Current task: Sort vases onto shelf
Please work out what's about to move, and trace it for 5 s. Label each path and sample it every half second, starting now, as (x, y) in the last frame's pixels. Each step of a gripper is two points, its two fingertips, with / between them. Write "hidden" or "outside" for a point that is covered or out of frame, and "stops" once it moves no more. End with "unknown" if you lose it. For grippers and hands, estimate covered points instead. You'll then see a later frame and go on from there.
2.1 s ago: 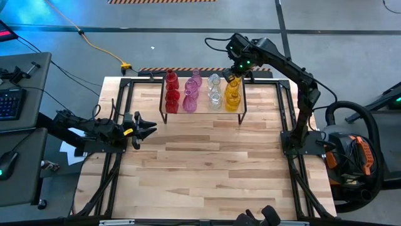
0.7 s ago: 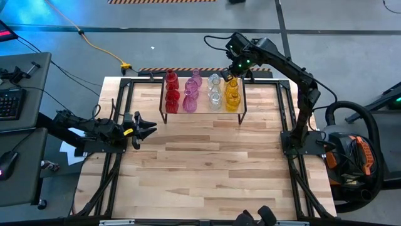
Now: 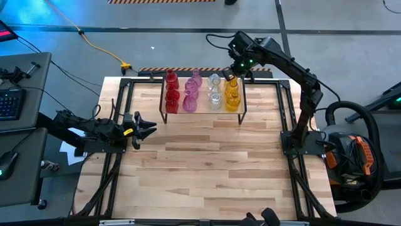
robot's right gripper: (232, 73)/(232, 73) (232, 73)/(232, 73) (220, 79)/(220, 79) (206, 82)/(206, 82) (204, 66)/(204, 66) (201, 74)/(201, 74) (194, 72)/(194, 72) (199, 68)/(199, 68) (201, 72)/(201, 72) stops

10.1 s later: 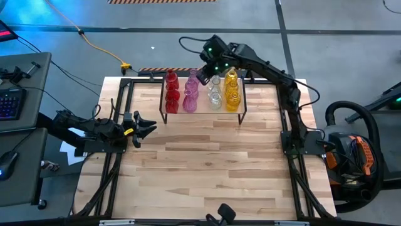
robot's right gripper: (202, 74)/(202, 74) (211, 67)/(211, 67) (233, 53)/(233, 53) (236, 67)/(236, 67) (239, 68)/(239, 68) (278, 70)/(278, 70) (277, 94)/(277, 94) (256, 114)/(256, 114) (251, 123)/(251, 123) (248, 126)/(248, 126) (247, 127)/(247, 127)

